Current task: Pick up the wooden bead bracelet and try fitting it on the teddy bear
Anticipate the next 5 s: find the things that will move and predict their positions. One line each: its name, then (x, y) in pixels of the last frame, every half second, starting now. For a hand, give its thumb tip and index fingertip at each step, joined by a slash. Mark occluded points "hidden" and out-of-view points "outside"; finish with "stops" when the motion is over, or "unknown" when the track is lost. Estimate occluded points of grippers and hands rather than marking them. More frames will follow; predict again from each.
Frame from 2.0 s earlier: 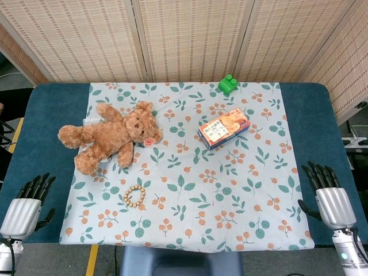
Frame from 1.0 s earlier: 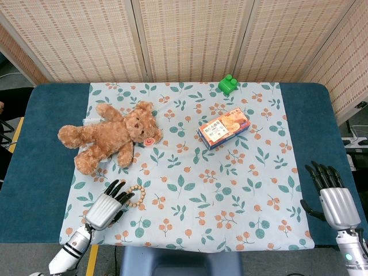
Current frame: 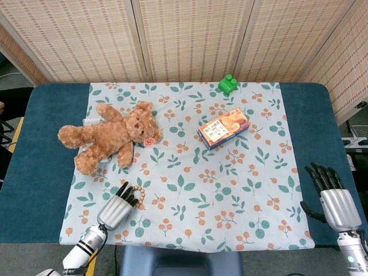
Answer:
wooden bead bracelet: (134, 196) (128, 198) (125, 198) (121, 194) (121, 189) (117, 188) (112, 185) (108, 176) (109, 166) (106, 165) (111, 171)
left robot hand: (130, 209)/(137, 200) (129, 206)/(132, 199) (128, 204)/(132, 197) (125, 201)/(128, 194) (124, 195)/(128, 187) (120, 191)/(124, 182) (116, 187)/(120, 177) (109, 173)/(108, 166) (102, 160)/(114, 169) (108, 158)/(114, 170) (109, 164)/(118, 174)

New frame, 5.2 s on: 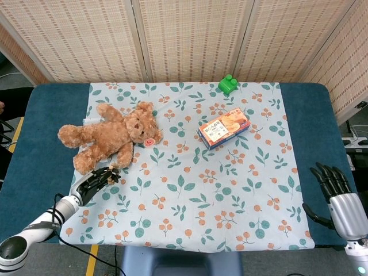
wooden bead bracelet: (113, 174) (113, 174) (114, 175) (115, 175) (117, 177) (119, 178) (119, 178) (119, 178) (119, 178) (119, 180) (120, 181)
left robot hand: (109, 168)/(120, 177) (108, 168)/(120, 178) (109, 168)/(121, 179) (112, 170)/(123, 180) (113, 170)/(125, 180) (115, 170)/(127, 181) (109, 167)/(127, 181) (114, 170)/(127, 181) (115, 171)/(127, 181) (115, 173)/(127, 183) (115, 175)/(127, 185)

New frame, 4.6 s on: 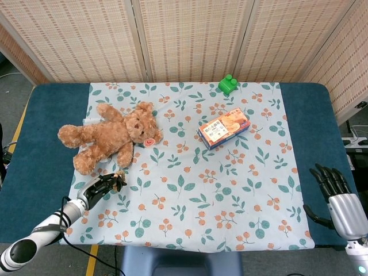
wooden bead bracelet: (119, 181) (120, 182) (120, 182) (120, 182) (121, 183) (121, 184) (123, 185) (124, 185) (127, 186) (129, 188) (129, 189)
left robot hand: (114, 174)/(127, 184) (115, 175)/(127, 185) (115, 175)/(128, 185) (111, 172)/(129, 185) (116, 176)/(129, 187) (118, 178)/(129, 188) (120, 179)/(131, 188) (121, 180)/(133, 190) (123, 185)/(136, 194) (119, 196)/(138, 198) (125, 204)/(135, 193)

